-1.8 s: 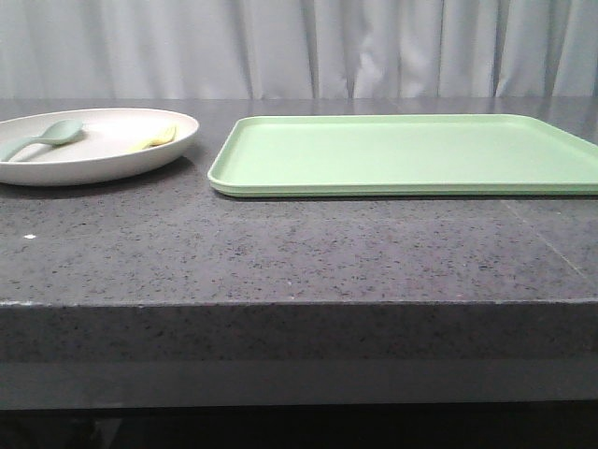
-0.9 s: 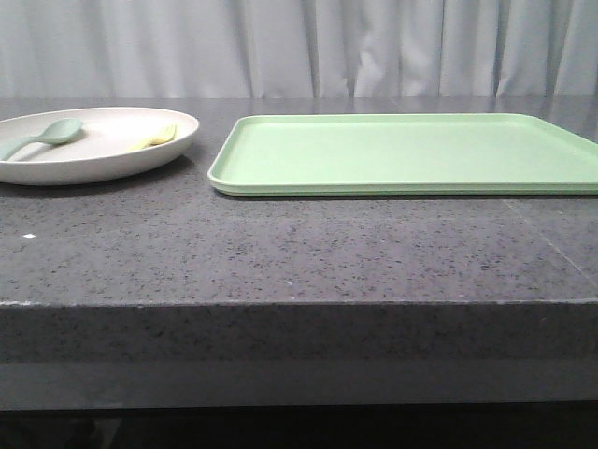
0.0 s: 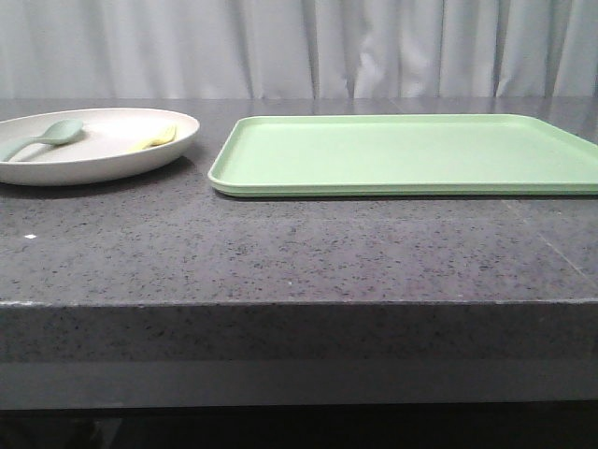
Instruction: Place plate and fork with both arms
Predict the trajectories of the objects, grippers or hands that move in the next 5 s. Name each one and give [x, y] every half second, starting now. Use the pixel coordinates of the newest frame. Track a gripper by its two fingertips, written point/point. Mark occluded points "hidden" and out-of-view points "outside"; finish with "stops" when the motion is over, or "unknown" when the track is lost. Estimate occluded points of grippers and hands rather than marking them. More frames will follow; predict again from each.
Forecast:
white plate: [92, 146] [92, 146] [92, 146] [92, 146] [92, 146] [92, 146] [92, 146] [92, 146] [94, 146] [90, 141] [96, 116]
yellow fork: [151, 140] [151, 140] [151, 140] [151, 140] [151, 140] [151, 140] [151, 140] [152, 141] [155, 141] [148, 139] [158, 115]
pale green spoon: [43, 138] [43, 138] [43, 138] [43, 138] [43, 138] [43, 138] [43, 138] [44, 138] [46, 137] [45, 130] [54, 108]

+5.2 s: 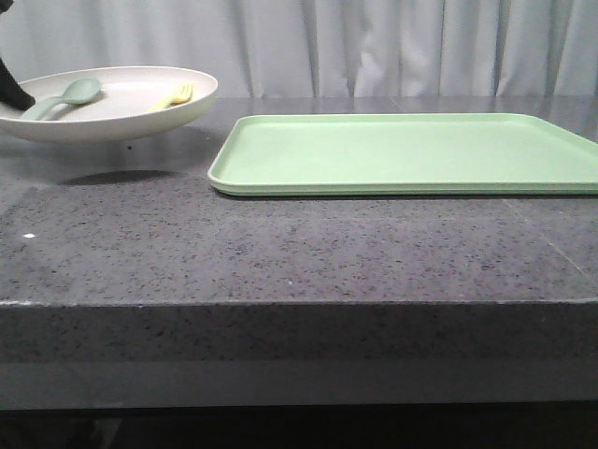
white plate: [105, 104] [231, 66] [379, 113] [425, 126] [421, 135] stops
yellow fork: [171, 99] [297, 59] [427, 116] [469, 128] [461, 136] stops
pale green spoon: [62, 98] [186, 62] [322, 108] [367, 119] [360, 126] [354, 130] stops
robot's left gripper: [14, 105]/[16, 103] [142, 69]/[144, 67] [272, 115]/[274, 113] [317, 127]/[319, 125] [313, 134]/[318, 132] [291, 125]/[321, 116] outside outside outside stops
robot's right gripper: outside outside outside outside outside outside outside outside outside [503, 33]/[541, 33] [464, 92]/[497, 91]

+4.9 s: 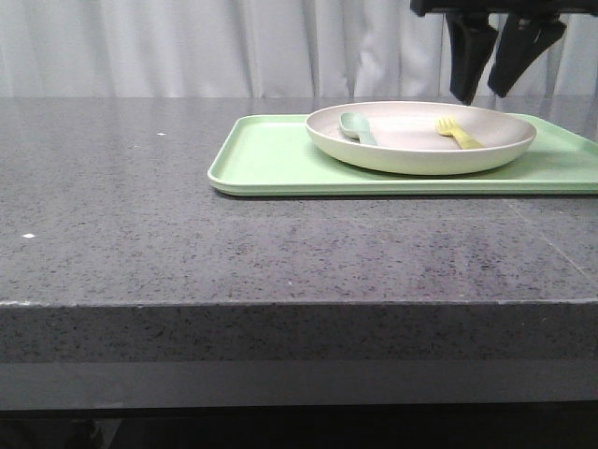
yellow fork: [462, 137] [462, 137] [462, 137] [462, 136] [483, 97] [567, 72] [573, 120] [569, 141] [568, 152] stops
robot's right gripper: [468, 85]/[502, 84] [458, 106]/[479, 106] [453, 119]/[479, 120] [452, 132]/[473, 132] [468, 105]/[483, 105] [580, 46]/outside [581, 109]/outside [552, 141]/[583, 143] [555, 44]/[596, 46] outside outside

